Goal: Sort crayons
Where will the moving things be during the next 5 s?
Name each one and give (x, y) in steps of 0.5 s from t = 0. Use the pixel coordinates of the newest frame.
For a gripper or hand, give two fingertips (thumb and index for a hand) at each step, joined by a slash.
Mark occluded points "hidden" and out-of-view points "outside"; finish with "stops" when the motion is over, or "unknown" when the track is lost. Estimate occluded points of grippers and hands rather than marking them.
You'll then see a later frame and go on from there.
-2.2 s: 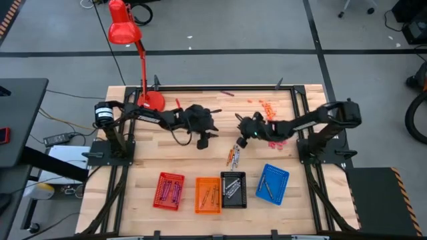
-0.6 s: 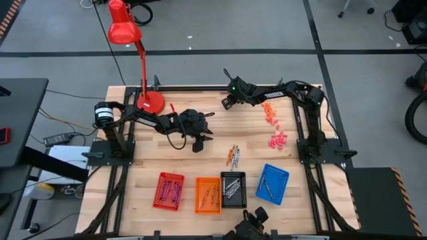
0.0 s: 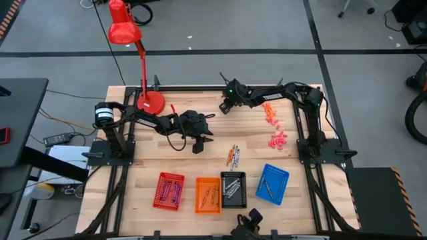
human hand: outside outside outside (235, 230)/(263, 230) (234, 232)/(267, 229) (235, 233)/(266, 227) (238, 232)/(266, 227) (240, 232)/(267, 228) (240, 233)/(268, 233) (239, 235)/(270, 235) outside
robot's right gripper: (225, 100)/(229, 97) (223, 92)/(226, 90) (224, 99)/(227, 97) (227, 102)/(230, 98) (241, 106)/(242, 101) (247, 110)/(246, 105) (242, 108)/(240, 104) (247, 113)/(245, 109) (246, 116)/(246, 115) (244, 117)/(244, 116) (240, 124)/(240, 124)

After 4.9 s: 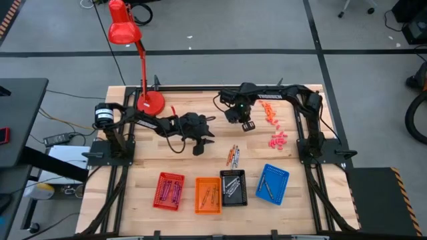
robot's left gripper: (215, 137)/(214, 142) (214, 140)/(214, 145) (219, 139)/(219, 145) (216, 141)/(216, 147) (217, 139)/(217, 146) (218, 142)/(218, 143) (219, 144)/(219, 145) (212, 148)/(212, 149) (188, 162)/(188, 163) (173, 179)/(174, 180) (168, 192)/(168, 193)
robot's right gripper: (241, 123)/(241, 122) (225, 133)/(225, 132) (210, 142)/(210, 141) (206, 146)/(206, 144) (205, 145)/(205, 144) (208, 146)/(207, 145) (210, 146)/(209, 140) (233, 153)/(232, 148) (240, 136)/(242, 132) (236, 140)/(237, 136) (235, 140)/(236, 136)

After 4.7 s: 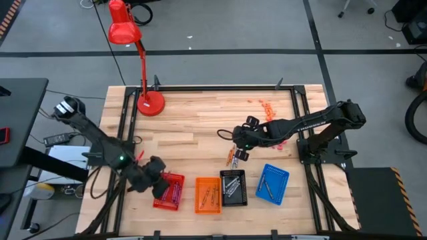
robot's left gripper: (171, 185)/(171, 185) (168, 193)/(169, 194) (171, 192)/(173, 195) (184, 169)/(186, 172) (191, 152)/(192, 156) (193, 147)/(195, 151) stops
robot's right gripper: (235, 140)/(237, 136) (234, 140)/(235, 136) (234, 142)/(234, 137) (234, 145)/(235, 140) (241, 151)/(242, 147) (237, 156)/(239, 153) (238, 157)/(241, 154) (243, 156)/(245, 154) (241, 159)/(244, 157) stops

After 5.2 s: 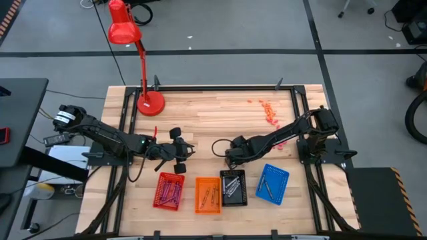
robot's left gripper: (195, 147)/(195, 152) (196, 147)/(197, 152) (197, 148)/(198, 153) (202, 150)/(202, 155) (203, 148)/(203, 154) (206, 147)/(207, 152) (207, 149)/(207, 150) (207, 149)/(207, 151) (207, 149)/(207, 151) (207, 145)/(207, 147) (207, 142)/(207, 148)
robot's right gripper: (238, 158)/(242, 156) (239, 157)/(240, 157) (235, 150)/(236, 149) (208, 142)/(208, 142) (201, 148)/(201, 147) (199, 148)/(199, 147) (199, 150)/(200, 147) (205, 151)/(206, 147) (199, 150)/(200, 142) (198, 145)/(198, 142) (198, 143)/(199, 142)

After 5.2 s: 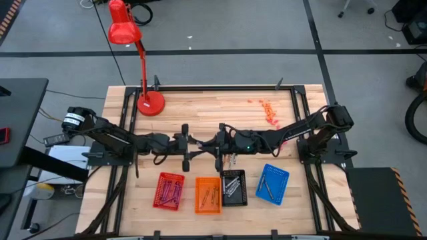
white crayon: (199, 144) (208, 172) (218, 180) (225, 188) (229, 190) (228, 188) (231, 183) stops
robot's right gripper: (199, 146)/(199, 145) (209, 176)/(209, 174) (228, 184)/(229, 183) (231, 185)/(231, 184) (234, 185)/(233, 184) (235, 184)/(233, 182) (226, 166)/(226, 162) (229, 151)/(231, 148) (230, 151)/(235, 147) (233, 154)/(238, 150) (235, 155)/(237, 153)

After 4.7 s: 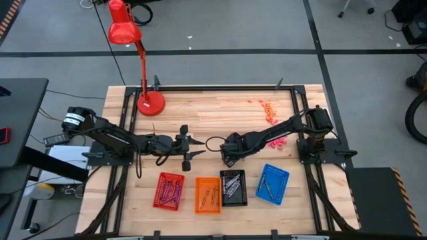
robot's right gripper: (234, 155)/(238, 151) (236, 154)/(236, 153) (233, 152)/(233, 152) (233, 158)/(233, 157) (230, 177)/(230, 176) (230, 189)/(230, 188) (232, 190)/(231, 189) (232, 189)/(230, 186) (224, 173)/(223, 170) (220, 154)/(222, 152) (226, 152)/(230, 148)

